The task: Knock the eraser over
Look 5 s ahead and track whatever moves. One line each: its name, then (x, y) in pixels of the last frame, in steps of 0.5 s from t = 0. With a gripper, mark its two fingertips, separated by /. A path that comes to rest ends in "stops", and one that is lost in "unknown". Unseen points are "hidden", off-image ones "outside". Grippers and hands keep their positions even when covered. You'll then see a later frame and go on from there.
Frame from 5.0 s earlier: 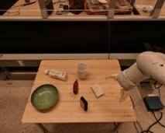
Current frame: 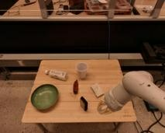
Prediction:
robot's right gripper: (103, 117)/(95, 107) (102, 117)/(95, 107) (101, 120)/(93, 109) (102, 117)/(94, 107) (102, 117)/(94, 107) (101, 118)/(93, 108) (104, 119)/(94, 108) (97, 104)/(96, 102) (97, 98)/(96, 97) (92, 100)/(91, 99) (93, 102)/(89, 98)

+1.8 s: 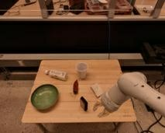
robot's right gripper: (101, 119)/(92, 109) (104, 117)/(96, 107) (102, 118)/(93, 108) (100, 111)/(95, 106) (97, 99)/(96, 98) (94, 100)/(93, 99) (91, 100)/(90, 99) (94, 103)/(87, 97) stops

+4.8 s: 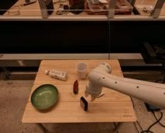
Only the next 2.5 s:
robot's right gripper: (92, 102)/(85, 96) (92, 98)/(85, 92) (93, 97)/(85, 91) (92, 101)/(85, 94) (91, 100)/(84, 94) (91, 99)/(83, 93)

